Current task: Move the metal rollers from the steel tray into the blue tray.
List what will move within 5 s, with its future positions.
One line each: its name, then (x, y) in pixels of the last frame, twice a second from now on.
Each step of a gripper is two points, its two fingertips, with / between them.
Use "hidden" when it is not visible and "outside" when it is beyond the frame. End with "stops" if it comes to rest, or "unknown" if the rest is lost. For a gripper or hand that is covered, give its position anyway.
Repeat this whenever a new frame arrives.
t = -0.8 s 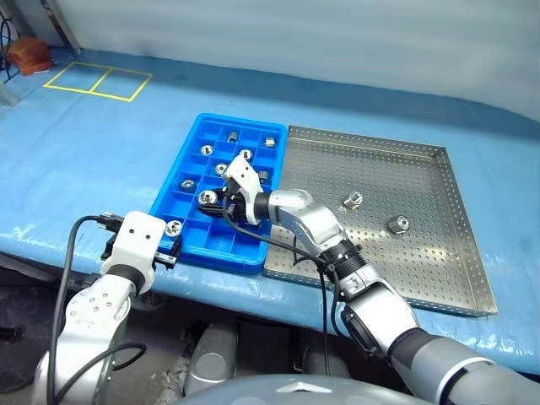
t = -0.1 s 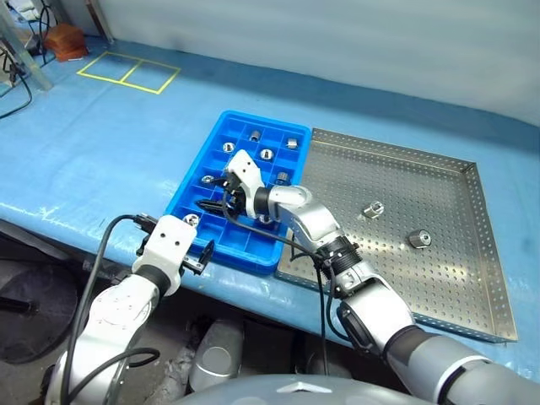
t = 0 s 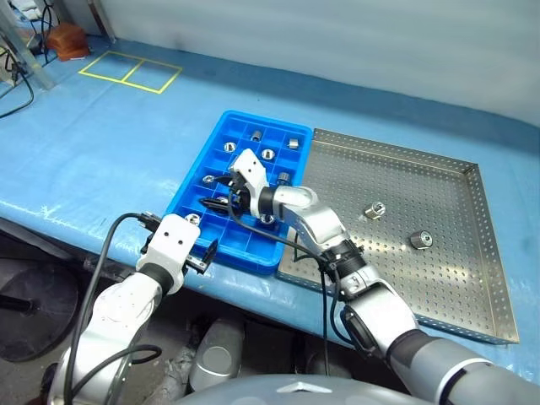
silver metal roller: (222, 202) hidden (181, 220) (180, 220) (179, 220) (178, 221) hidden (200, 213) (201, 213) (192, 216) (181, 221)
silver metal roller: (375, 210) (351, 202) (324, 193) (327, 192) (329, 190) (297, 178) (245, 174) (234, 185) (231, 193) (221, 195) (210, 199)
dark grey metal roller: (421, 240) hidden hidden hidden hidden hidden (381, 215) (391, 221) (395, 223) hidden hidden
left gripper: (162, 223)/(217, 240) (231, 199)/(270, 224) (289, 180)/(314, 210) (281, 183)/(306, 212) (273, 186)/(298, 214) (235, 190)/(271, 213) (184, 200)/(235, 218) (177, 209)/(228, 226) (212, 196)/(257, 218) (263, 182)/(300, 211) (276, 187)/(310, 217)
right gripper: (198, 200)/(213, 179) (272, 192)/(288, 178) (328, 186)/(347, 179) (321, 188)/(338, 179) (315, 190)/(329, 180) (283, 180)/(297, 170) (233, 179)/(245, 167) (221, 185)/(233, 173) (252, 185)/(268, 171) (310, 187)/(328, 175) (332, 197)/(348, 185)

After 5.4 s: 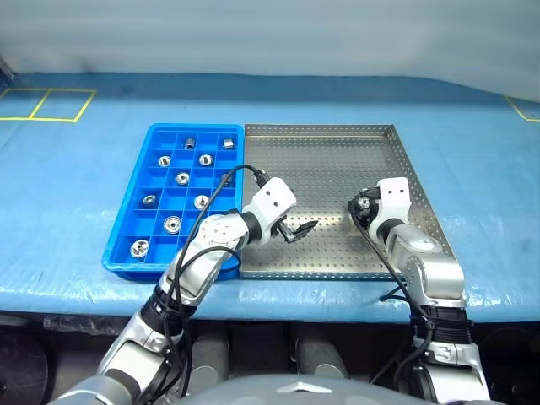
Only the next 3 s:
silver metal roller: (172, 224) (170, 224) hidden (190, 219) hidden hidden (185, 219)
silver metal roller: (202, 202) (201, 202) (213, 198) (219, 197) (219, 197) (225, 196) (215, 198)
dark grey metal roller: (363, 205) (332, 192) (254, 207) (223, 235) (222, 238) (235, 251) hidden
left gripper: (287, 191)/(319, 221) (273, 186)/(301, 218) (175, 187)/(223, 209) (169, 194)/(218, 213) (177, 198)/(225, 219) (201, 192)/(246, 216) (264, 208)/(294, 238)
right gripper: (349, 205)/(364, 193) (318, 194)/(332, 185) (240, 213)/(251, 198) (210, 243)/(219, 229) (208, 246)/(218, 227) (244, 216)/(263, 199) (280, 205)/(302, 192)

